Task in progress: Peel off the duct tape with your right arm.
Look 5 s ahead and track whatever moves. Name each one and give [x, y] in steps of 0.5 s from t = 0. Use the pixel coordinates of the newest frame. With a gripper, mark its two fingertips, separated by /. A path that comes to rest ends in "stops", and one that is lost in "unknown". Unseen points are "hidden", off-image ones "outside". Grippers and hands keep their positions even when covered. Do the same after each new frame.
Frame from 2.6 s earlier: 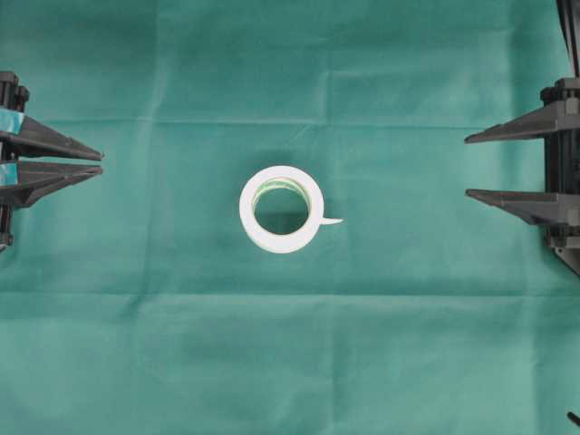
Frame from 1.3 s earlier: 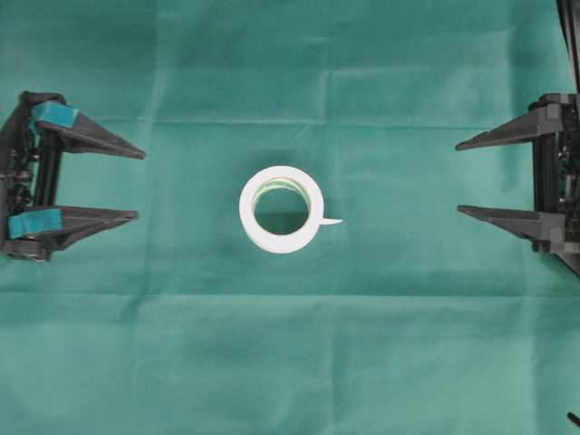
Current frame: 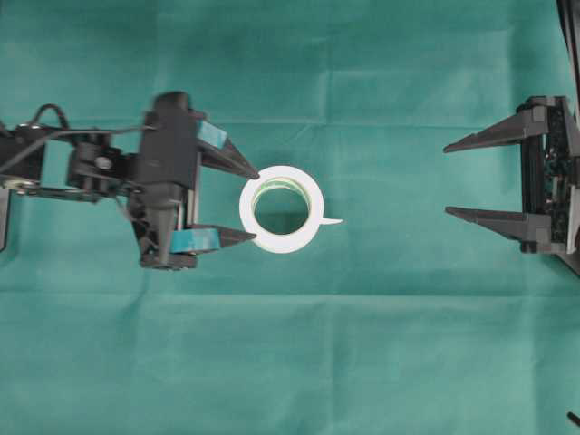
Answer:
white duct tape roll: [281, 209] [281, 209] [281, 209] [281, 209] [281, 209] [281, 209] [276, 204] [278, 192] [287, 181] stops
left gripper: [259, 176]/[256, 237] [271, 176]/[266, 247] [283, 186]/[275, 254] [288, 194]/[279, 258] [288, 203]/[280, 258] [284, 212]/[279, 251] [280, 217]/[276, 243] [284, 213]/[280, 234] [292, 205]/[288, 226] stops
right gripper: [443, 150]/[445, 210] [443, 150]/[445, 210] [443, 151]/[445, 210] [444, 152]/[445, 211] [443, 153]/[445, 212] [444, 152]/[445, 211] [444, 152]/[446, 211] [422, 157]/[424, 215] [382, 164]/[383, 219] [344, 158]/[344, 212] [341, 133]/[344, 189]

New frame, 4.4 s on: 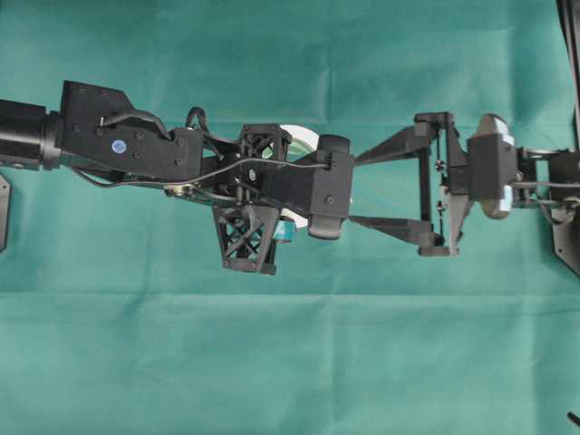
white duct tape roll: [290, 178] [289, 181] [288, 180] [288, 177] [287, 176] [286, 175] [285, 181] [283, 236] [291, 258] [307, 270] [323, 275]
left gripper: [294, 202]/[290, 223] [292, 207]/[287, 227] [291, 205]/[287, 226] [292, 203]/[288, 224] [290, 201]/[286, 222] [290, 200]/[286, 221] [283, 212]/[276, 231] [272, 267]/[259, 283] [276, 287]/[262, 303] [292, 296]/[274, 311] [305, 299]/[287, 314]
right gripper: [344, 165]/[343, 217] [341, 133]/[344, 190] [342, 138]/[344, 188] [344, 164]/[344, 183] [345, 171]/[345, 180] [345, 170]/[345, 179] [340, 162]/[341, 168] [342, 138]/[342, 145] [330, 109]/[330, 116] [312, 94]/[311, 102] [304, 84]/[303, 92]

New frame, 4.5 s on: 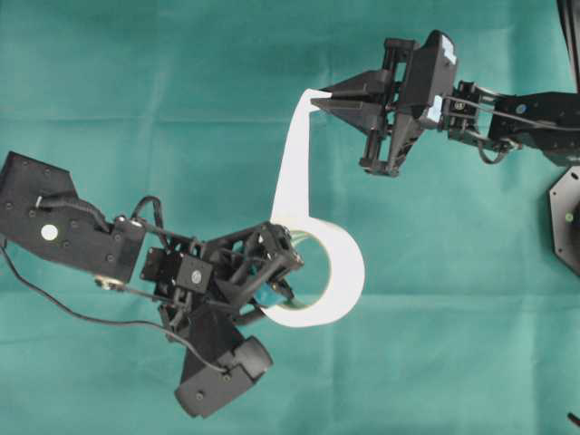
white duct tape roll: [308, 271] [324, 275] [340, 279] [345, 275] [343, 275] [332, 258] [319, 248] [298, 272] [278, 279] [261, 280] [248, 278]
left gripper: [293, 296]/[275, 312] [306, 299]/[287, 314] [319, 301]/[300, 316] [325, 296]/[305, 314] [322, 298]/[302, 314] [309, 286]/[295, 307] [298, 277]/[288, 305] [270, 294]/[256, 314] [250, 298]/[235, 315] [233, 299]/[218, 314] [223, 297]/[208, 311]
right gripper: [311, 93]/[310, 101] [304, 83]/[303, 91] [296, 74]/[296, 81] [296, 75]/[295, 82] [298, 72]/[297, 79] [298, 67]/[297, 74] [298, 66]/[297, 73] [313, 65]/[313, 73] [319, 66]/[318, 73] [321, 66]/[320, 73] [330, 64]/[327, 75]

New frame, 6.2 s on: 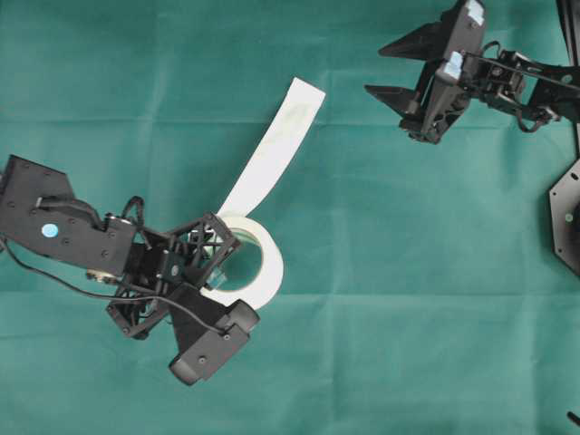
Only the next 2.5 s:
white duct tape roll: [236, 263] [240, 262] [248, 259] [256, 258] [253, 261] [252, 262]
left gripper: [220, 284]/[208, 299] [228, 282]/[214, 297] [235, 275]/[221, 291] [244, 274]/[230, 291] [248, 270]/[222, 302] [240, 265]/[203, 309]
right gripper: [378, 52]/[364, 87] [393, 55]/[379, 92] [407, 60]/[393, 98] [410, 61]/[396, 100] stops

